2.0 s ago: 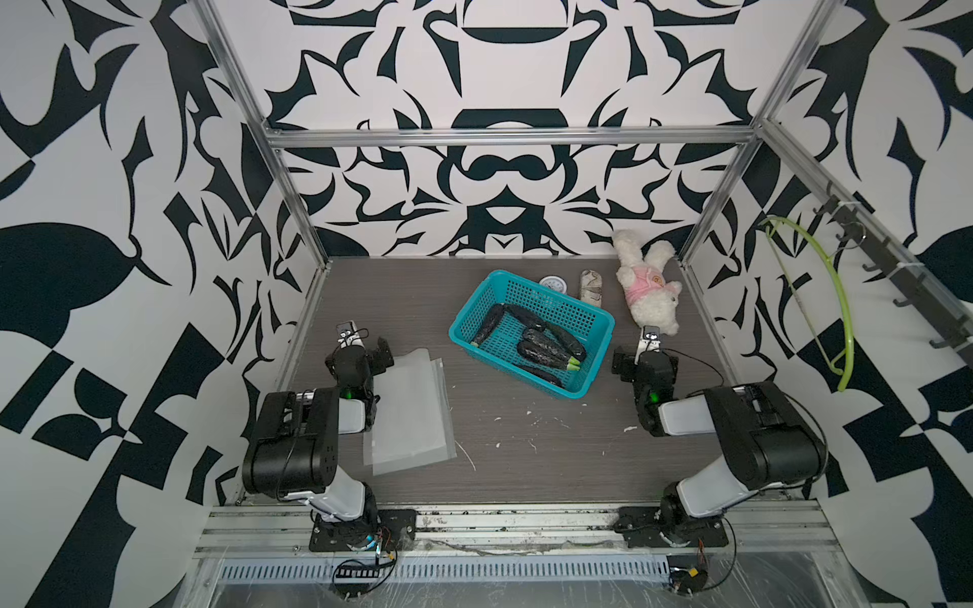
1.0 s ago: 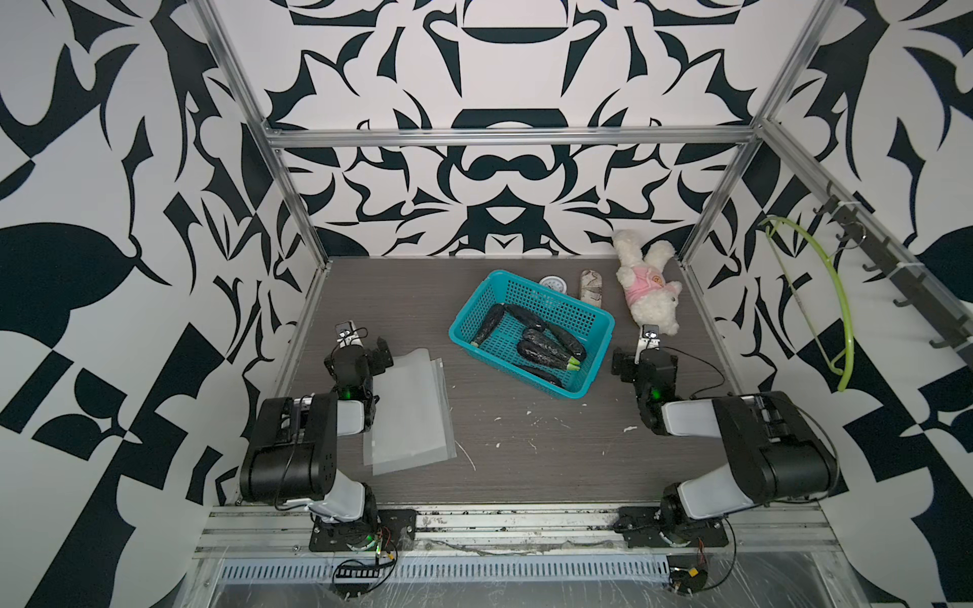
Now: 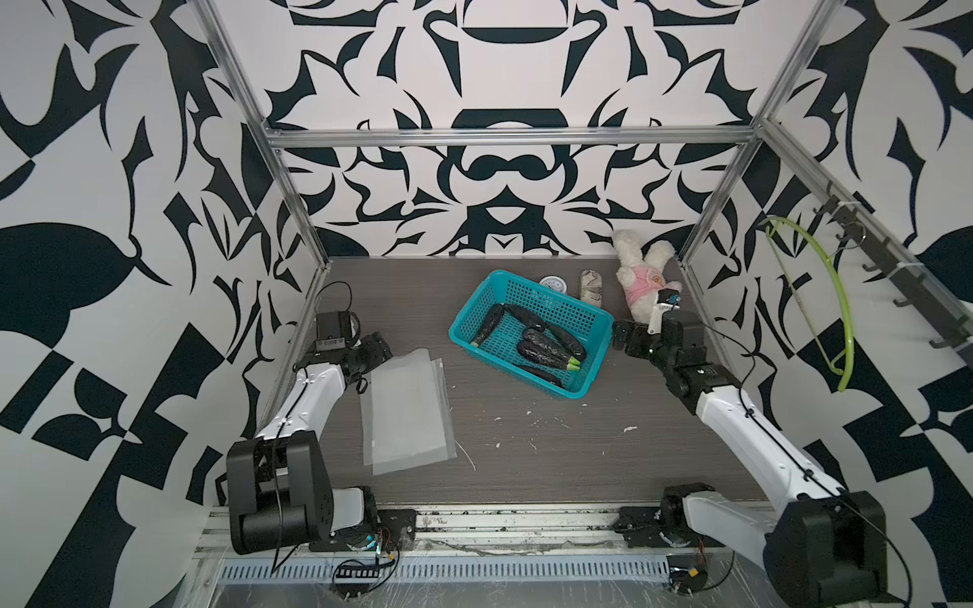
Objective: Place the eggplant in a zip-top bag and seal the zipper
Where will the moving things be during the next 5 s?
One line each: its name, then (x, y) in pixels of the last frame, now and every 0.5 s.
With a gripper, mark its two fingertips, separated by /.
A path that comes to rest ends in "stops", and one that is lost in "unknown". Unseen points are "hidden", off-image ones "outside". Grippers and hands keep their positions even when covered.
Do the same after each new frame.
robot's left gripper: (363, 363)/(388, 347) (370, 389)/(389, 374) (375, 400)/(392, 388) (360, 404)/(385, 387) (376, 403)/(389, 393) (397, 389)/(397, 388) (423, 380)/(423, 380) (435, 374)/(435, 374) stops
robot's right gripper: (614, 325)/(651, 332) (597, 334)/(631, 340) (593, 333)/(627, 338) (588, 333)/(623, 337) (588, 335)/(621, 338) (573, 340)/(602, 339) (488, 371)/(513, 360) (448, 385)/(470, 377) (439, 389)/(455, 385) (442, 391)/(450, 389) (445, 390)/(446, 390)

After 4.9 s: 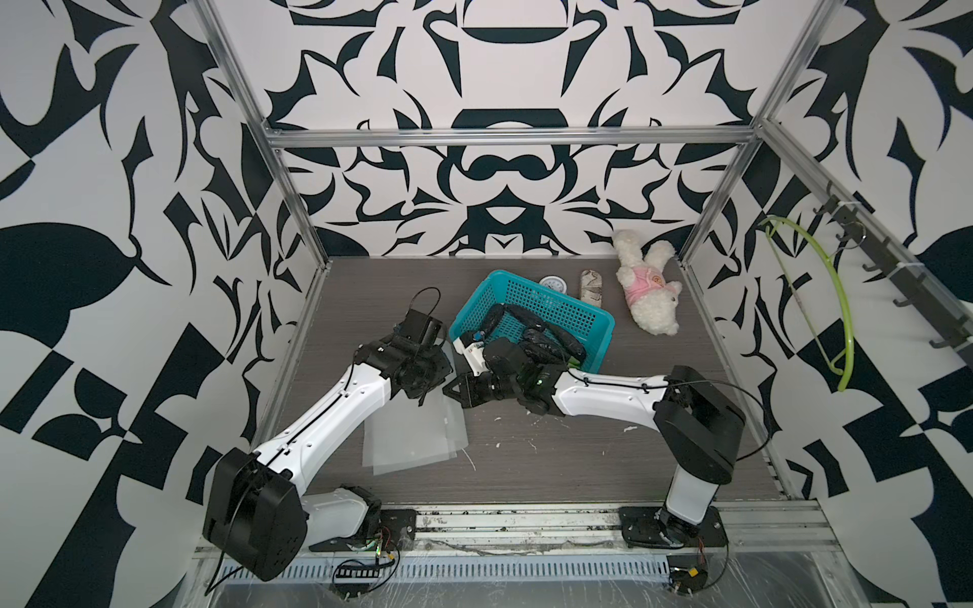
robot's right gripper: (445, 390)/(447, 390) (449, 392)/(450, 392) (457, 383)/(458, 383) (460, 377)/(461, 377) (460, 378)/(461, 378) (464, 381)/(465, 381) (465, 387)/(466, 387) (449, 371)/(459, 367) (454, 379)/(463, 374) (454, 376)/(469, 368) (455, 391)/(468, 384)

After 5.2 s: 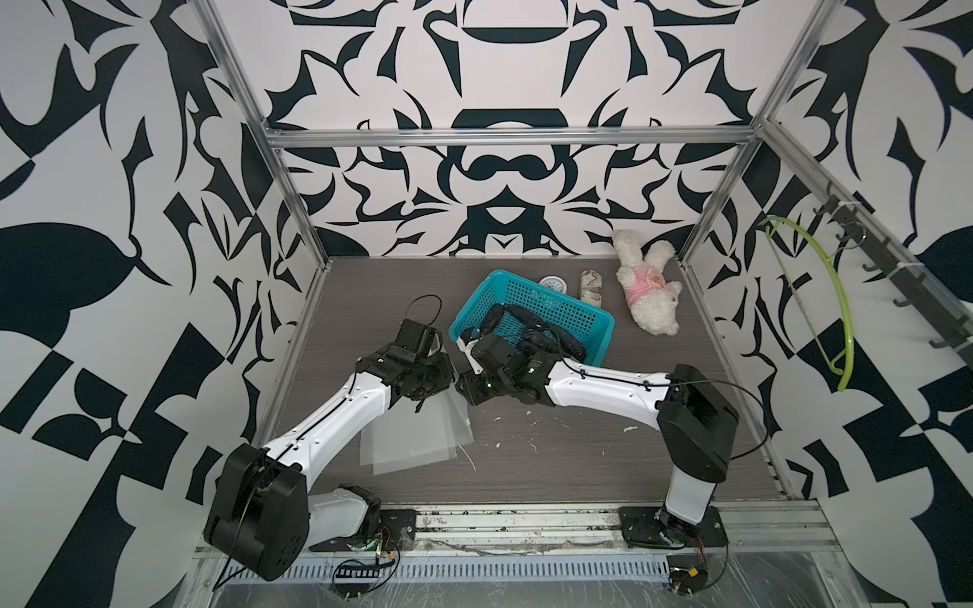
robot's right gripper: (457, 388)/(469, 382) (462, 379)/(463, 379) (462, 382)/(463, 381) (459, 382)/(461, 381) (471, 378)/(473, 377) (471, 379)/(476, 377) (470, 389)/(484, 383) (489, 365)/(509, 356) (511, 354)/(533, 343) (516, 356)/(537, 344) (519, 354)/(535, 347)

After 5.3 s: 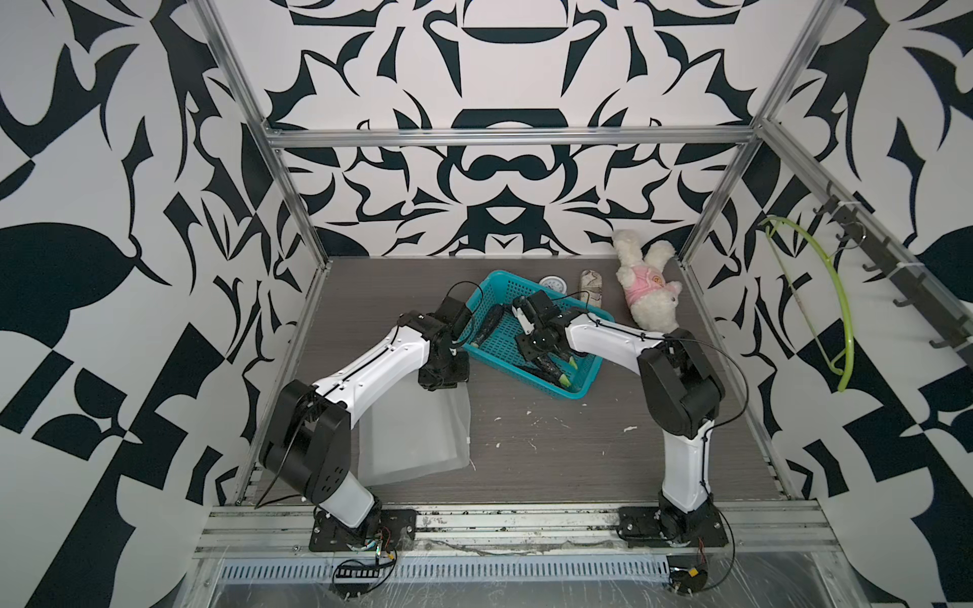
dark eggplant with green stem: (546, 365) (543, 362) (543, 362) (543, 362) (543, 363) (537, 353) (528, 339) (512, 326) (483, 335) (464, 354) (459, 369)
robot's right gripper: (521, 349)/(536, 342) (527, 317)/(544, 313) (525, 348)/(542, 343) (521, 354)/(537, 348) (523, 355)/(535, 350) (520, 330)/(532, 326) (516, 325)/(527, 321) (507, 304)/(514, 300) (474, 324)/(480, 316) (455, 347)/(459, 336) (450, 365)/(454, 353)

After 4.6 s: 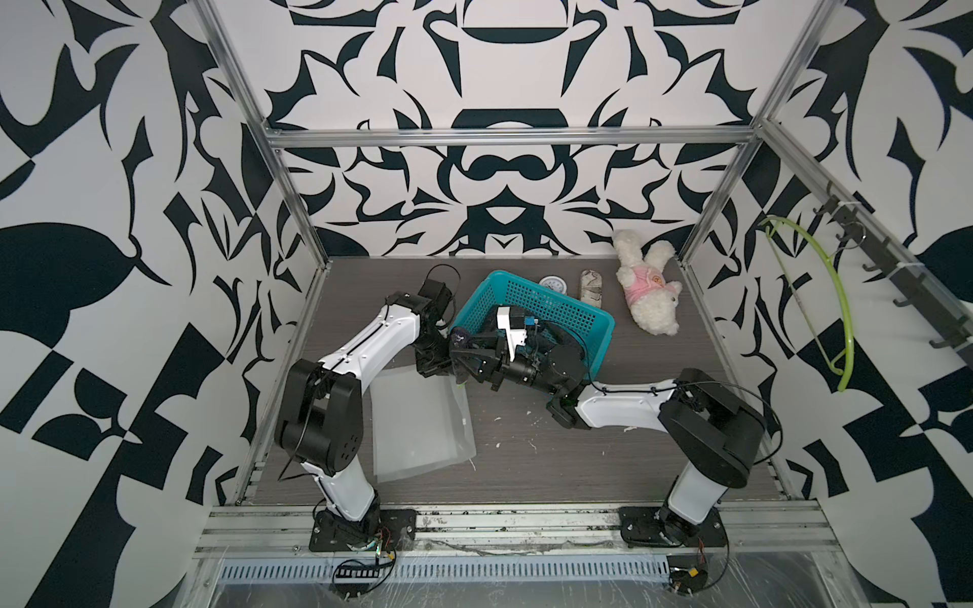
translucent zip-top bag: (421, 418) (423, 418) (425, 411) (428, 397) stops
dark eggplant with green stem: (461, 357) (459, 372) (462, 383) (460, 385) (456, 393) stops
robot's left gripper: (456, 374)/(457, 373) (458, 372)/(458, 372) (449, 367)/(449, 367) (441, 362)/(441, 362) (436, 365)/(437, 365) (438, 368)/(438, 368) (446, 367)/(446, 367) stops
robot's right gripper: (452, 351)/(456, 340) (452, 369)/(456, 357) (455, 383)/(460, 371) (447, 373)/(456, 361) (444, 372)/(461, 356) (490, 339)/(512, 326) (524, 341)/(547, 332) (525, 342)/(548, 334) (526, 344)/(547, 334) (529, 347)/(542, 341) (532, 322)/(545, 316)

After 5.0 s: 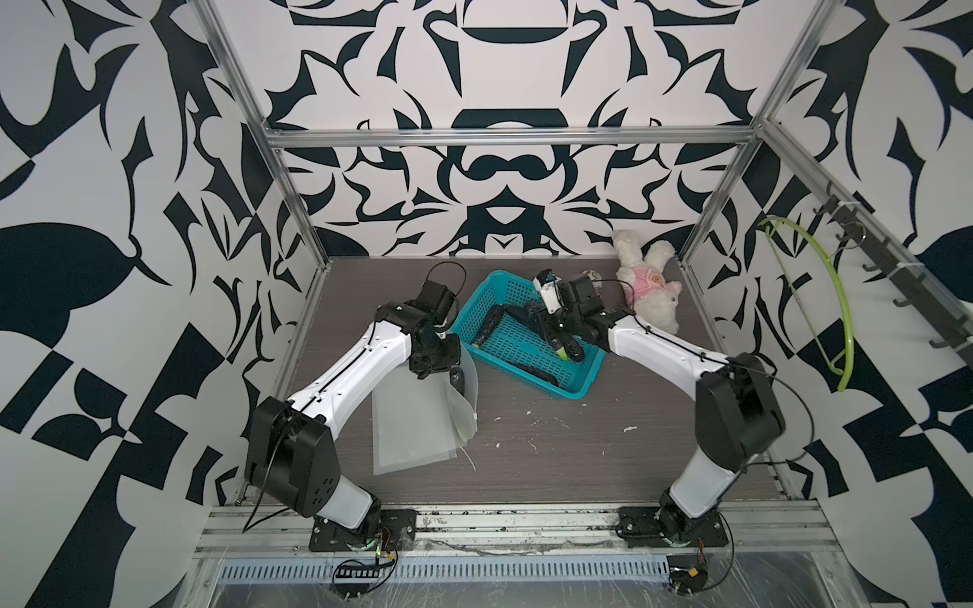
dark eggplant with green stem: (549, 333) (541, 313) (488, 313) (474, 335) (463, 357) (458, 372) (455, 377) stops
robot's left gripper: (449, 366)/(450, 366) (452, 366)/(452, 366) (454, 361)/(454, 360) (454, 353)/(454, 353) (449, 349)/(449, 349) (441, 353)/(441, 353) stops
robot's right gripper: (532, 322)/(545, 316) (532, 301)/(543, 299) (485, 303)/(491, 298) (467, 325)/(473, 319) (459, 352)/(467, 347) (445, 360)/(458, 350) (456, 352)/(473, 340) (506, 327)/(525, 320) (519, 354)/(538, 344) (499, 337)/(519, 337) (489, 326)/(506, 333)

